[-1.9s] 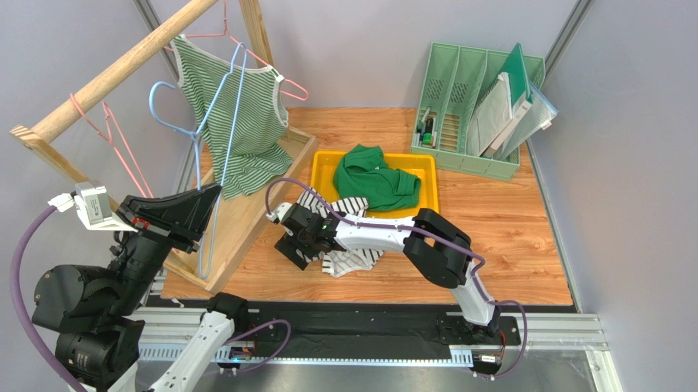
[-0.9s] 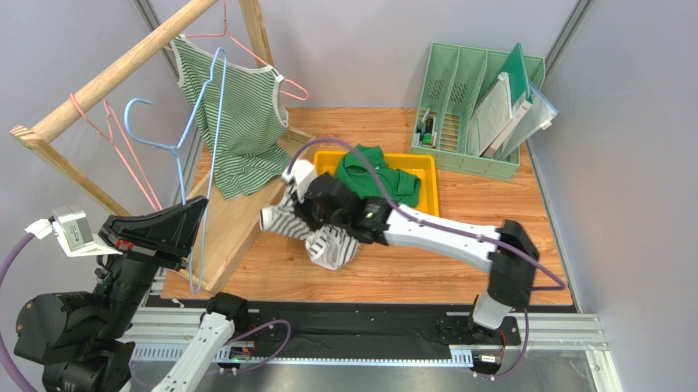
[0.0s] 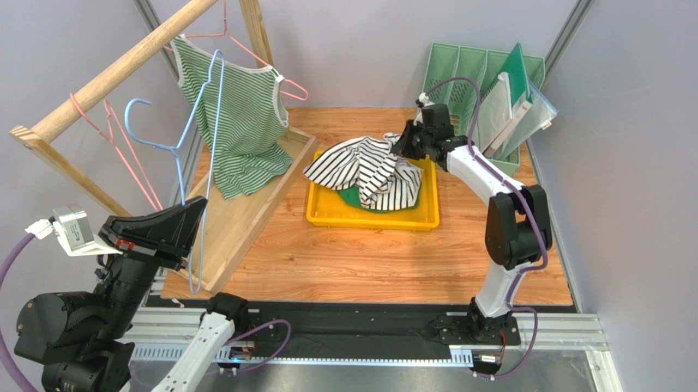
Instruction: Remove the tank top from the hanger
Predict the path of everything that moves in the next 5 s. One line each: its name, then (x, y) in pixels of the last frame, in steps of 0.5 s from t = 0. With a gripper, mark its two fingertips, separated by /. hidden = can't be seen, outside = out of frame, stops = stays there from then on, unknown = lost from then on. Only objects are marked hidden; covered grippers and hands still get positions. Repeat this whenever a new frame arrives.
black-and-white striped tank top: (369, 171) (369, 179) (377, 183) (374, 185) (376, 192) stops
blue wire hanger: (189, 161) (189, 163) (189, 163) (188, 164) (188, 165) (179, 170) (169, 173) (152, 178) (148, 180) (149, 179) (131, 180)
pink wire hanger: (122, 161) (122, 161) (122, 161) (122, 161) (122, 161) (122, 161) (122, 161) (122, 161) (122, 161) (122, 161) (108, 168)
robot's left gripper: (202, 197)/(202, 197) (202, 199)/(202, 199) (202, 198)/(202, 198) (201, 199)/(201, 199) (202, 200)/(202, 200) (198, 194)/(198, 194) (193, 186)/(193, 186) (170, 196)/(170, 196) stops
robot's right gripper: (392, 151)/(392, 151) (394, 171)/(394, 171) (416, 186)/(416, 186) (392, 163)/(392, 163) (375, 189)/(382, 188) (383, 165)/(411, 163) (300, 232)/(324, 204) (226, 311)/(237, 262) (204, 289)/(214, 247) (201, 267)/(206, 244) (210, 244)/(210, 243)

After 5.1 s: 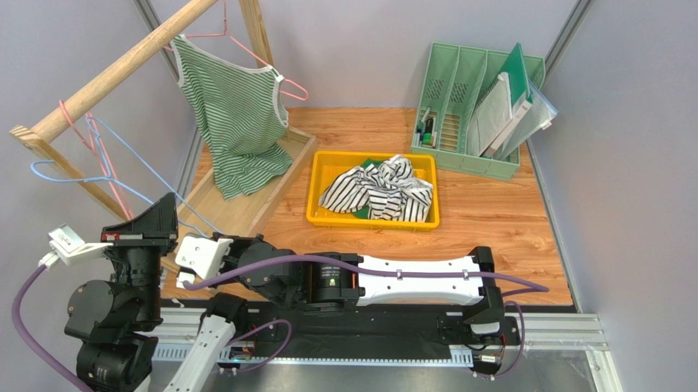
blue wire hanger: (125, 181) (131, 185) (176, 180) (189, 148) (165, 113) (129, 149) (131, 162) (133, 170) (125, 171) (125, 167) (131, 162)
pink wire hanger: (104, 170) (105, 174) (108, 169) (111, 171) (114, 176) (125, 176) (122, 179) (123, 177) (120, 175) (120, 173) (124, 171)
robot's left gripper: (172, 194)/(172, 194) (196, 195)/(202, 189) (205, 200)/(217, 192) (193, 214)/(214, 216) (152, 254)/(178, 265) (140, 268)/(168, 273) (125, 262)/(151, 276) (212, 126)/(241, 127) (246, 80)/(274, 66) (242, 68)/(265, 52) (241, 61)/(261, 45)
robot's right gripper: (214, 236)/(214, 236) (222, 226)/(222, 226) (247, 220)/(247, 220) (255, 201)/(255, 201) (225, 165)/(225, 165) (197, 193)/(197, 193) (201, 223)/(219, 202) (259, 242)/(288, 206) (336, 247)/(367, 220) (352, 239)/(383, 222) (368, 226)/(404, 218)

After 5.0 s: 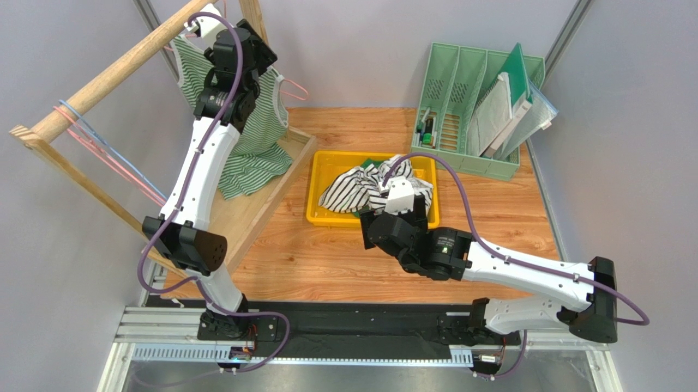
blue wire hanger: (131, 162) (134, 159) (134, 158) (132, 167) (116, 159) (107, 153) (108, 156) (109, 156) stops
green-and-white striped tank top: (236, 118) (236, 118) (243, 118) (249, 126) (250, 146) (262, 164) (271, 186) (273, 189) (276, 185) (278, 176) (280, 188)
pink wire hanger: (234, 54) (234, 54) (242, 57) (227, 70) (226, 109) (247, 144) (260, 171) (260, 177) (260, 178) (257, 178) (247, 166)
pink wire hanger: (124, 171) (129, 166) (130, 166) (122, 177) (110, 166) (103, 160) (106, 160) (108, 160) (107, 162) stops
robot's left gripper: (241, 61)/(261, 45) (244, 52)/(256, 41) (251, 47)/(251, 47) (224, 51)/(224, 51) (238, 107)/(238, 107) (263, 151)/(263, 151) (271, 172)/(271, 172) (270, 177)/(270, 177) (270, 178)/(270, 178) (268, 180)/(268, 180) (260, 174)/(260, 174)
robot's right gripper: (368, 226)/(404, 218) (384, 222)/(420, 214) (390, 221)/(426, 212) (385, 224)/(421, 215) (372, 229)/(405, 215) (333, 185)/(365, 170) (287, 136)/(311, 123) (289, 134)/(304, 126) (306, 108)/(306, 108) (303, 99)/(303, 99) (306, 125)/(306, 125)

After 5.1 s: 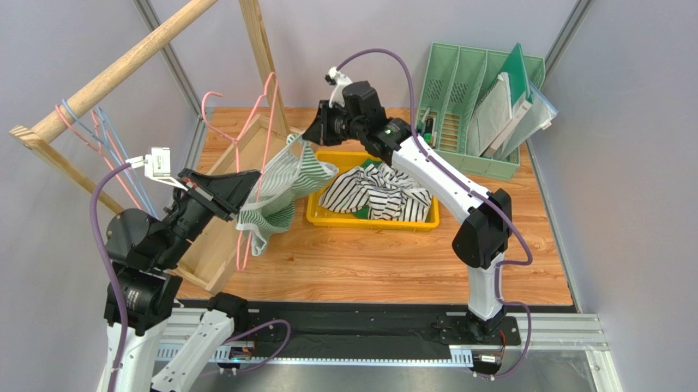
blue wire hanger: (111, 161) (114, 164) (117, 167) (118, 169) (120, 171) stops
green-and-white striped tank top: (280, 191) (277, 197) (275, 200) (279, 206) (287, 223) (296, 207) (331, 195) (348, 229) (332, 242) stops
pink wire hanger: (245, 164) (219, 122) (217, 104) (230, 86) (217, 88) (189, 119) (188, 130) (192, 134) (198, 138) (204, 142) (204, 148)
pink wire hanger: (107, 167) (110, 171) (112, 174) (114, 176) (117, 178) stops
robot's left gripper: (257, 171)/(257, 171) (239, 136)/(239, 136) (234, 116)/(234, 116) (245, 94)/(245, 94) (235, 93)/(235, 93) (207, 137)/(207, 137) (211, 145)/(211, 145) (214, 148)/(214, 148) (221, 151)/(221, 151) (224, 153)/(224, 153) (223, 160)/(223, 160)
robot's right gripper: (307, 135)/(307, 135) (308, 151)/(308, 151) (319, 192)/(319, 192) (332, 182)/(332, 182) (327, 183)/(327, 183) (306, 157)/(306, 157) (366, 133)/(366, 133) (331, 144)/(331, 144) (316, 227)/(316, 227) (341, 239)/(343, 237) (314, 265)/(337, 244)

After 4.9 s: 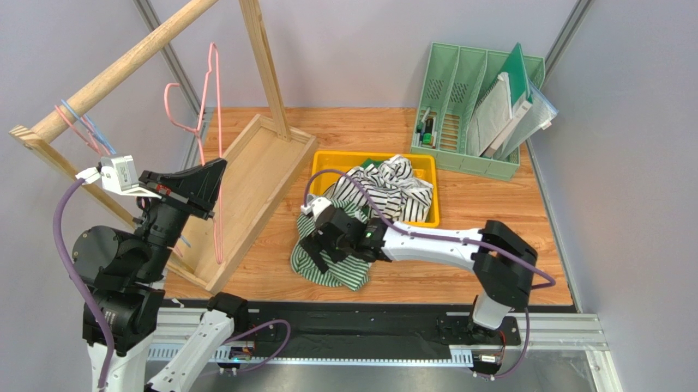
green-and-white striped tank top: (330, 244) (333, 242) (332, 243) (291, 240) (330, 150) (347, 180) stops
pink wire hanger: (204, 147) (202, 152) (201, 156) (200, 158) (193, 157) (192, 157) (197, 158) (199, 157) (202, 158) (193, 164) (185, 169)
robot's left gripper: (223, 159)/(223, 159) (221, 164)/(221, 164) (220, 167)/(220, 167) (220, 170)/(220, 170) (214, 169)/(214, 169) (213, 169)/(213, 169) (216, 169)/(216, 169) (219, 169)/(219, 169) (220, 168)/(220, 168) (211, 163)/(211, 163) (204, 167)/(204, 167)
robot's right gripper: (316, 262)/(339, 241) (313, 269)/(333, 246) (319, 258)/(319, 257) (289, 234)/(289, 234) (322, 140)/(322, 140) (346, 168)/(346, 168) (350, 170)/(350, 170) (349, 178)/(359, 175) (357, 175)/(380, 169) (312, 208)/(335, 187) (252, 266)/(269, 228)

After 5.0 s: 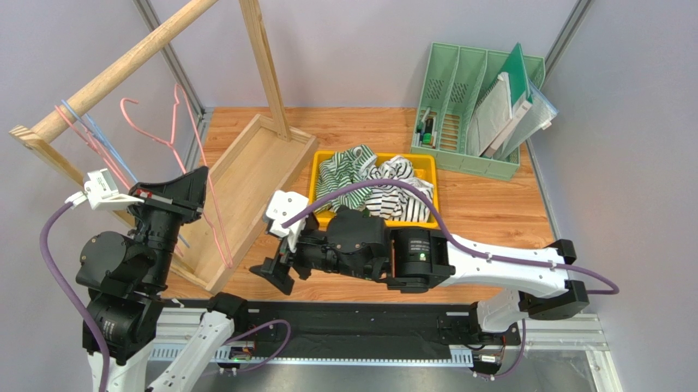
pink wire hanger: (185, 169) (186, 169) (184, 171) (173, 172) (164, 170) (169, 173) (221, 158) (271, 118) (210, 86) (183, 95) (194, 100)
robot's left gripper: (204, 167)/(204, 167) (204, 167)/(204, 167) (203, 168)/(203, 168) (196, 167)/(196, 167) (200, 168)/(203, 166) (204, 177)/(217, 171) (213, 186)/(233, 187) (223, 199)/(246, 207) (217, 214)/(242, 227) (198, 225)/(225, 238) (199, 227)/(225, 239)
robot's right gripper: (252, 266)/(269, 228) (223, 278)/(239, 243) (217, 263)/(229, 242) (222, 252)/(225, 247) (234, 239)/(236, 236) (244, 229)/(244, 229) (293, 218)/(293, 218) (330, 183)/(330, 183) (272, 151)/(272, 151) (246, 156)/(246, 156) (257, 153)/(257, 153)

